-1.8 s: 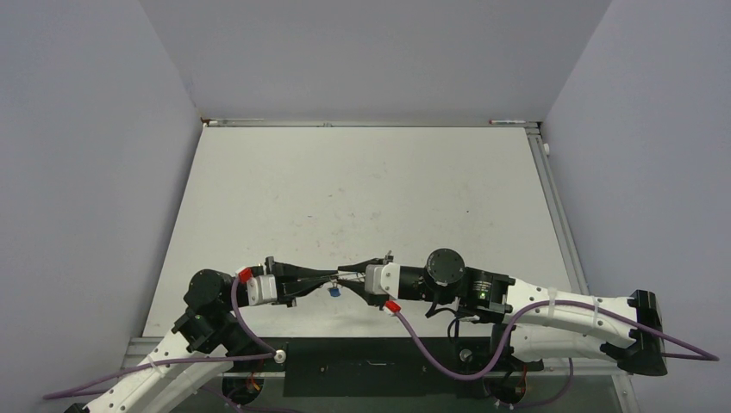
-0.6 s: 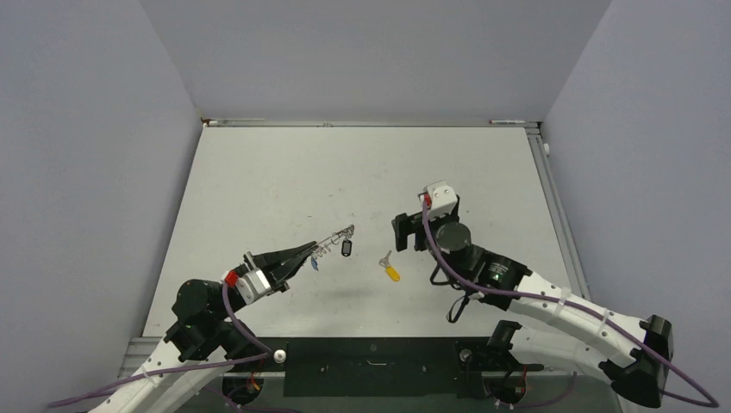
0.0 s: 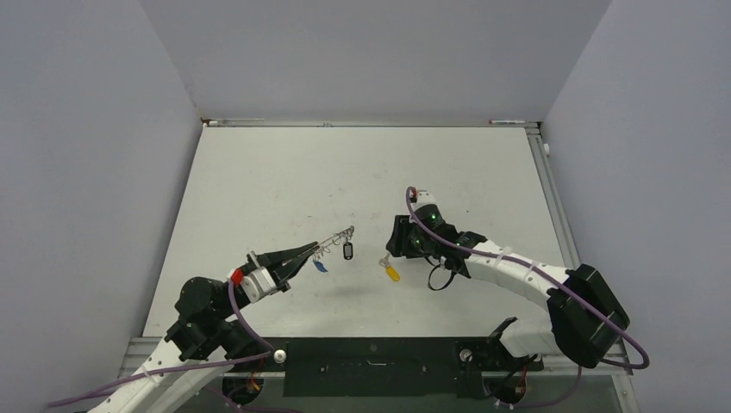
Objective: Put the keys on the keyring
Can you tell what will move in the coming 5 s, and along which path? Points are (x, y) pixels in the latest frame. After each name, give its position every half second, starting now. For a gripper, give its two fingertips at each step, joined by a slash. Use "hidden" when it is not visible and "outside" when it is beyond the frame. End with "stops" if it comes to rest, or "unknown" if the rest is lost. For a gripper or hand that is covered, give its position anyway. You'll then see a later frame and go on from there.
key with yellow tag: (389, 269) (389, 269) (389, 269) (389, 268) (385, 237) (388, 236) (382, 241) (366, 254) (338, 262) stops
robot's right gripper: (388, 247)/(401, 245) (385, 258)/(393, 257) (386, 260)/(391, 260) (387, 261)/(390, 260) (383, 230)/(385, 229) (385, 223)/(387, 222) (380, 229)/(382, 227) (355, 253)/(356, 250) (328, 257)/(329, 254) (330, 247)/(331, 245) (334, 248)/(336, 245)

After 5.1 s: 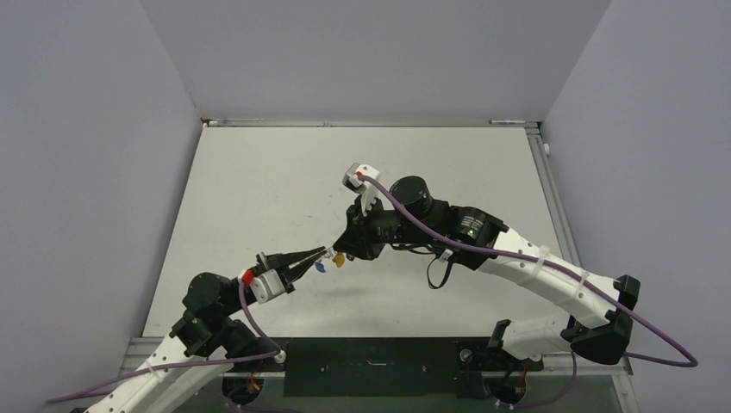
key with yellow tag: (338, 257) (334, 257) (334, 258) (335, 260) (333, 261) (329, 263) (320, 265) hidden hidden hidden (270, 265)
robot's left gripper: (325, 247)/(326, 250) (325, 247)/(326, 250) (325, 247)/(327, 250) (325, 247)/(326, 250) (325, 247)/(326, 250) (325, 247)/(326, 250) (320, 246)/(322, 248) (315, 244)/(316, 246) (299, 238)/(301, 240) (283, 231)/(285, 234) (278, 235)/(281, 238)
robot's right gripper: (334, 247)/(336, 245) (330, 246)/(332, 243) (329, 248)/(331, 245) (326, 250)/(328, 247) (326, 252)/(328, 249) (324, 255)/(326, 252) (307, 262)/(309, 259) (300, 260)/(303, 256) (282, 258)/(287, 252) (260, 257)/(267, 244) (250, 255)/(259, 236)

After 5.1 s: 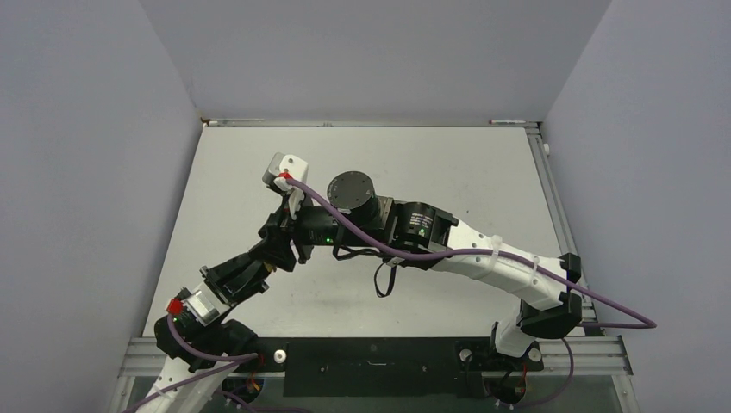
large metal keyring: hidden hidden (306, 244) (314, 240) (316, 241) (318, 241) (318, 242) (319, 243) (321, 248) (328, 250) (339, 254)
robot's left gripper: (278, 235)/(280, 238) (279, 239)/(281, 241) (287, 242)/(289, 245) (293, 243)/(295, 245) (295, 244)/(296, 247) (295, 245)/(297, 247) (296, 246)/(297, 248) (298, 245)/(300, 248) (299, 244)/(303, 250) (293, 242)/(299, 250) (293, 242)/(300, 252)
robot's right gripper: (250, 253)/(258, 234) (292, 260)/(295, 223) (298, 272)/(295, 239) (288, 274)/(285, 250) (293, 262)/(291, 243) (294, 257)/(293, 242) (294, 253)/(293, 244) (296, 251)/(295, 246) (301, 253)/(300, 249) (316, 248)/(315, 244) (329, 253)/(329, 249)

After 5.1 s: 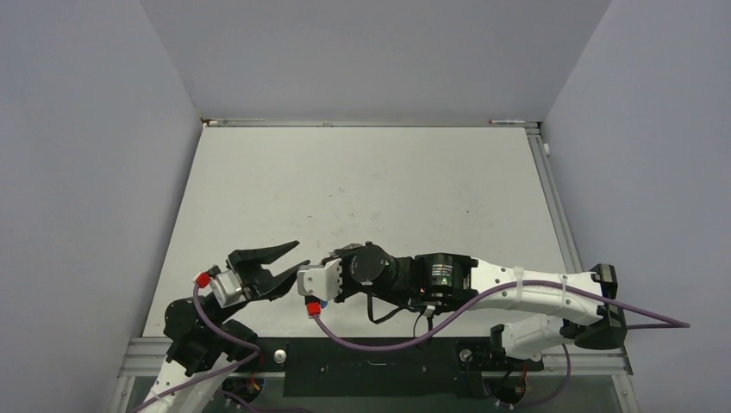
key with blue tag: (322, 302) hidden hidden hidden hidden hidden hidden hidden (333, 294) (339, 294) hidden
robot's left gripper: (298, 242)/(308, 258) (322, 249)/(329, 270) (329, 254)/(333, 269) (332, 259)/(333, 263) (331, 258)/(331, 261) (328, 256)/(329, 258) (320, 238)/(323, 246) (325, 239)/(331, 254) (334, 248)/(336, 258) stops

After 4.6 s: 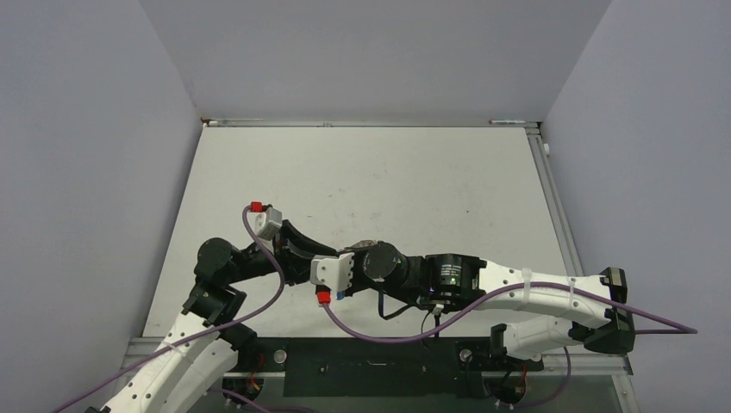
large metal keyring: (354, 256) (351, 256) (349, 250) (351, 242) (346, 256) (342, 259) (332, 266) (341, 272) (332, 285) stops
key with blue tag: (340, 294) hidden (335, 299) hidden (376, 294) hidden (349, 302) hidden (335, 323) (337, 312) (342, 320)
key with black tag: hidden hidden hidden (358, 228) hidden hidden (318, 274) (330, 269) (344, 283) hidden (332, 275)
robot's left gripper: (337, 251)/(338, 260) (334, 248)/(337, 258) (335, 249)/(338, 258) (332, 249)/(333, 251) (331, 247)/(332, 249) (321, 247)/(327, 263) (320, 254)/(325, 272) (321, 260)/(324, 272) stops
robot's right gripper: (344, 253)/(345, 248) (344, 253)/(345, 249) (344, 253)/(344, 249) (344, 255)/(344, 250) (344, 252)/(344, 248) (343, 250)/(343, 246) (337, 254)/(338, 250) (336, 258)/(337, 253) (332, 264)/(332, 260) (330, 268)/(330, 264) (325, 269)/(325, 265)

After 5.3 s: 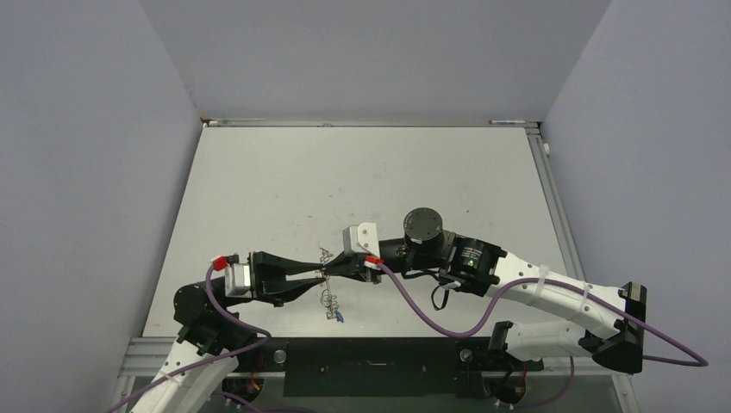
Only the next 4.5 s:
key with black tag: (326, 261) (334, 280) (331, 280) (325, 274) (329, 276) (327, 277) (326, 274) hidden (340, 273) (351, 280)
key with yellow tag: (323, 274) hidden hidden (326, 270) hidden hidden hidden hidden hidden (340, 262)
robot's left gripper: (323, 265)/(324, 276) (323, 267)/(324, 271) (322, 263)/(322, 266) (323, 261)/(323, 263) (325, 260)/(326, 262) (326, 259)/(327, 262) (326, 259)/(327, 262) (327, 259)/(327, 262) (327, 259)/(328, 262) (318, 247)/(325, 269)
robot's right gripper: (324, 271)/(324, 267) (324, 271)/(324, 267) (323, 271)/(322, 258) (335, 262)/(335, 243) (336, 265)/(334, 250) (334, 264)/(332, 249) (332, 263)/(330, 253) (330, 264)/(328, 256) (329, 265)/(328, 260) (335, 267)/(334, 263)

